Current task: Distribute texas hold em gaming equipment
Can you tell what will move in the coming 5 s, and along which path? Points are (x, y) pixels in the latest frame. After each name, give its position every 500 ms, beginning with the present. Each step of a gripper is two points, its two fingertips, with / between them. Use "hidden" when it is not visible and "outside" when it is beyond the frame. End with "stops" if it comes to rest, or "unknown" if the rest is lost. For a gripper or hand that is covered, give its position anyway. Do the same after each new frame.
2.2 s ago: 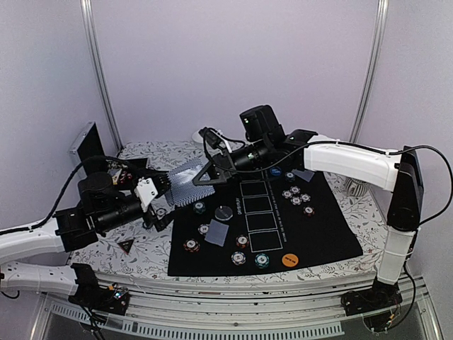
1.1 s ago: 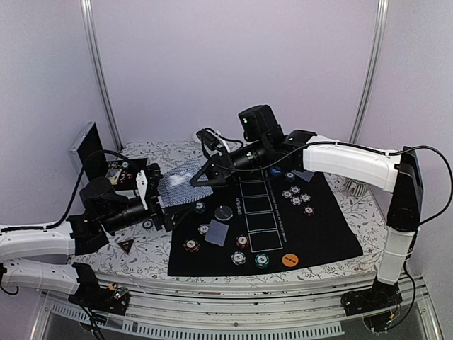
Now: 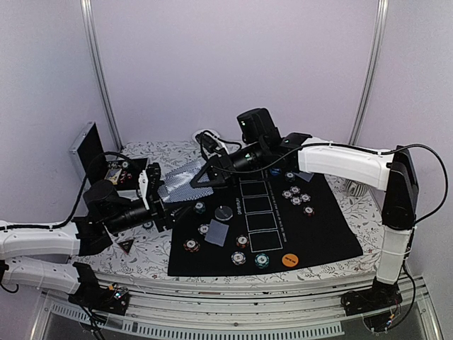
left gripper: (168, 178)/(195, 205) (170, 181)/(200, 210) (168, 180)/(195, 203) (169, 181)/(195, 203) (170, 184)/(197, 203) (172, 187)/(196, 204) (172, 189)/(194, 206) (172, 195)/(191, 211) (173, 208)/(181, 215) (183, 210)/(186, 212) (187, 208)/(187, 211)
right gripper: (190, 184)/(192, 186) (190, 183)/(192, 186) (189, 185)/(190, 187) (189, 185)/(191, 187) (187, 187)/(189, 189) (185, 190)/(187, 192) (187, 192)/(189, 194) (189, 192)/(190, 194) (189, 189)/(190, 191) (186, 192)/(187, 194) (186, 194)/(187, 196)

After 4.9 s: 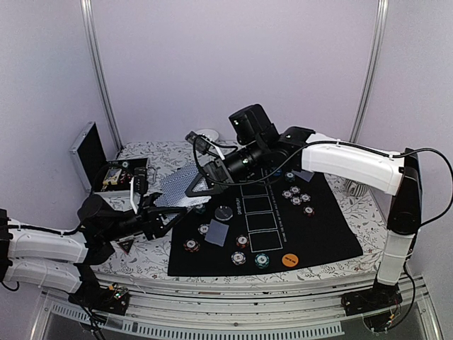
left gripper: (187, 209)/(187, 212) (185, 205)/(185, 208) (186, 201)/(186, 204) (185, 200)/(185, 203) (185, 200)/(185, 203) (185, 202)/(185, 204) stops
right gripper: (185, 194)/(187, 195) (186, 195)/(188, 196) (190, 192)/(193, 192) (200, 181)/(202, 184) (200, 182)/(201, 185) (200, 182)/(200, 185) (200, 181)/(201, 184) (197, 183)/(199, 186) (194, 184)/(196, 188) (191, 183)/(194, 187) (189, 185)/(192, 188)

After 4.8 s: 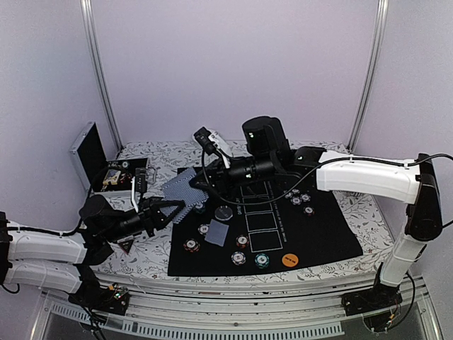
deck of blue-backed playing cards: (182, 195) (183, 204) (173, 223) (171, 230) (172, 232) (174, 232) (176, 231) stops
blue-backed playing card: (185, 191) (185, 199) (177, 217) (175, 225) (174, 227) (174, 225) (176, 219) (181, 193) (259, 194) (300, 222) (309, 235)
left gripper: (185, 203)/(185, 205) (184, 210)/(184, 212) (176, 225)/(176, 227) (175, 230)/(175, 232) (174, 231)/(174, 233) (174, 229)/(174, 231) stops
right gripper: (189, 183)/(192, 186) (189, 192)/(191, 194) (180, 211)/(182, 213) (177, 218)/(178, 220) (175, 219)/(177, 221) (175, 215)/(177, 217) (178, 210)/(180, 212) (186, 185)/(187, 187) (266, 186)/(267, 188) (307, 215)/(309, 217) (322, 213)/(326, 217)

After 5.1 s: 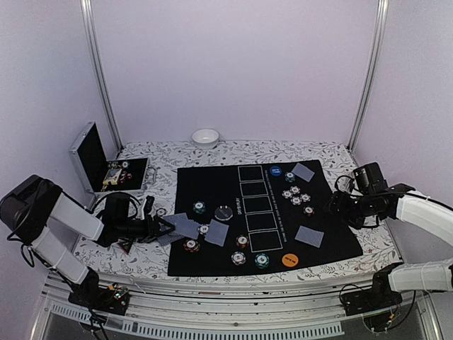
deck of blue-backed playing cards: (178, 229) (178, 228) (179, 227) (180, 227) (174, 221) (160, 197) (162, 195) (163, 194) (165, 203) (166, 218) (166, 219)
blue-backed playing card: (186, 227) (186, 227) (186, 227) (186, 227) (181, 222) (168, 197) (171, 194) (172, 193) (173, 202) (172, 216) (173, 217)
left gripper: (176, 227)/(176, 229) (176, 226)/(176, 228) (177, 224)/(177, 227) (178, 223)/(178, 225) (172, 217)/(172, 220) (155, 194)/(155, 197) (157, 192)/(157, 195) (158, 192)/(158, 195) (161, 200)/(161, 203) (163, 213)/(163, 216) (163, 214)/(163, 217)
right gripper: (325, 208)/(330, 212) (257, 186)/(261, 195) (186, 212)/(190, 217) (184, 214)/(189, 219) (184, 205)/(188, 210) (177, 186)/(181, 190) (175, 190)/(179, 193) (180, 190)/(183, 194) (182, 199)/(184, 203) (179, 215)/(182, 217) (177, 214)/(180, 217)

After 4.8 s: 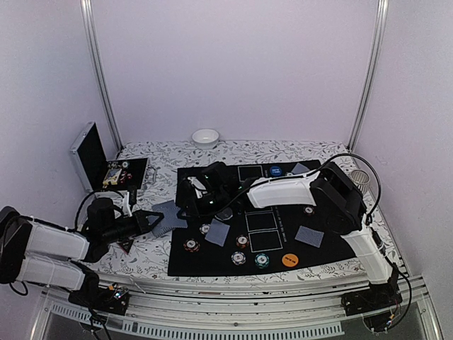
deck of blue-backed playing cards: (166, 219) (167, 218) (167, 218) (167, 219) (169, 225) (170, 228) (171, 230) (173, 232) (165, 209) (162, 202) (162, 201)
blue-backed playing card: (173, 217) (173, 216) (174, 216) (175, 218) (176, 224) (177, 226) (178, 228) (179, 229) (174, 207) (171, 199) (171, 198)
left gripper: (163, 214)/(163, 217) (163, 214)/(163, 216) (163, 213)/(163, 216) (165, 214)/(165, 217) (166, 220)/(166, 223) (167, 223)/(167, 226) (169, 226)/(169, 228) (170, 228)/(170, 230) (163, 207)/(163, 210) (158, 200)/(158, 203) (158, 200)/(158, 203)
right gripper: (177, 215)/(180, 217) (176, 212)/(180, 215) (175, 209)/(180, 212) (172, 210)/(176, 213) (174, 217)/(178, 219) (175, 217)/(179, 220) (176, 215)/(180, 218) (177, 214)/(181, 217) (179, 200)/(182, 203) (178, 194)/(181, 198) (180, 196)/(183, 200)

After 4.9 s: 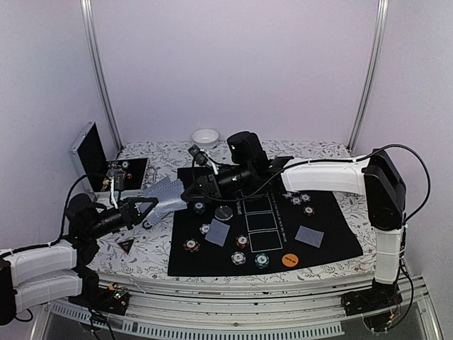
deck of blue-backed playing cards: (162, 201) (162, 201) (162, 201) (163, 201) (163, 205) (165, 218) (166, 227) (168, 228) stops
blue-backed playing card: (171, 198) (171, 198) (171, 198) (171, 199) (172, 203) (173, 216) (173, 223) (175, 220) (190, 224) (210, 230) (223, 234)
left gripper: (158, 200)/(158, 203) (158, 200)/(158, 203) (158, 200)/(158, 203) (158, 200)/(158, 203) (160, 203)/(160, 206) (162, 215)/(162, 218) (163, 224)/(163, 226) stops
right gripper: (180, 196)/(183, 200) (180, 197)/(183, 200) (180, 197)/(183, 200) (176, 193)/(179, 197) (173, 196)/(175, 199) (173, 210)/(175, 212) (174, 217)/(175, 219) (177, 213)/(178, 215) (191, 216)/(192, 218) (208, 221)/(211, 224) (220, 225)/(223, 227)

